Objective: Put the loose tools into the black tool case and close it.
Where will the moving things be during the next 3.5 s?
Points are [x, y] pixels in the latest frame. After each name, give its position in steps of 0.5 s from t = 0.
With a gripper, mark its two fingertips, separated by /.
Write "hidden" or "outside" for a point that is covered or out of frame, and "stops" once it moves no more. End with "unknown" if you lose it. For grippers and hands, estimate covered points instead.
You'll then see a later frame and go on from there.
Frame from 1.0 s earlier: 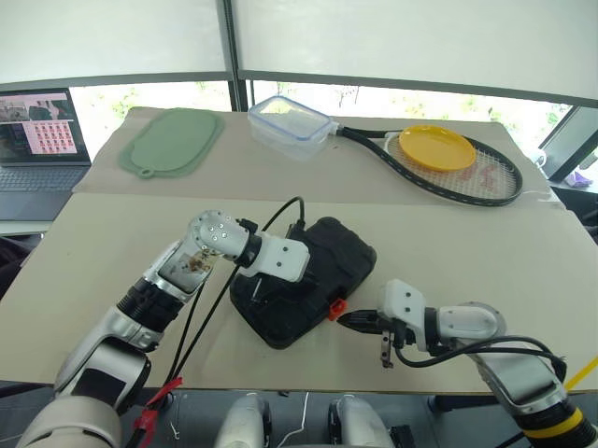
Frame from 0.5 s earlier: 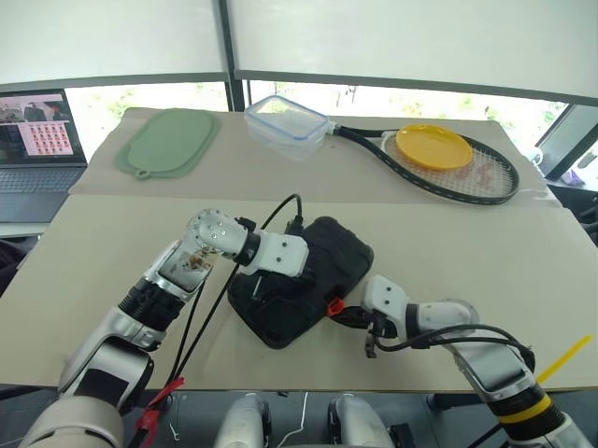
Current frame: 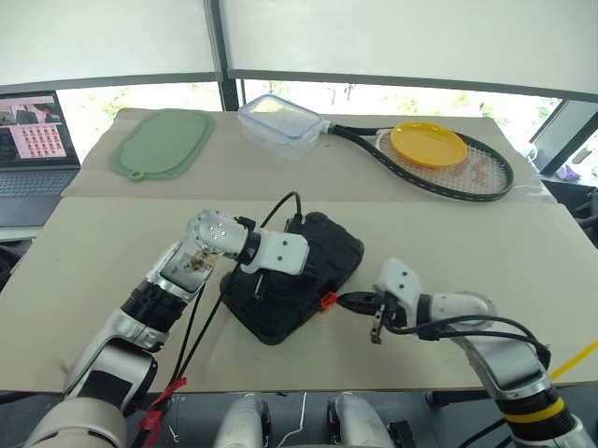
left gripper: [316, 273]/[312, 279] [320, 274]/[317, 280] [320, 274]/[317, 280] [320, 274]/[317, 280] [321, 272]/[318, 277] [323, 270]/[319, 276] [270, 265]/[269, 286] [188, 259]/[192, 302]
right gripper: [336, 298]/[336, 301] [340, 305]/[340, 309] [336, 324]/[336, 328] [326, 308]/[326, 311] [327, 305]/[327, 309] [325, 293]/[325, 297] [368, 274]/[370, 296] [436, 266]/[440, 315]

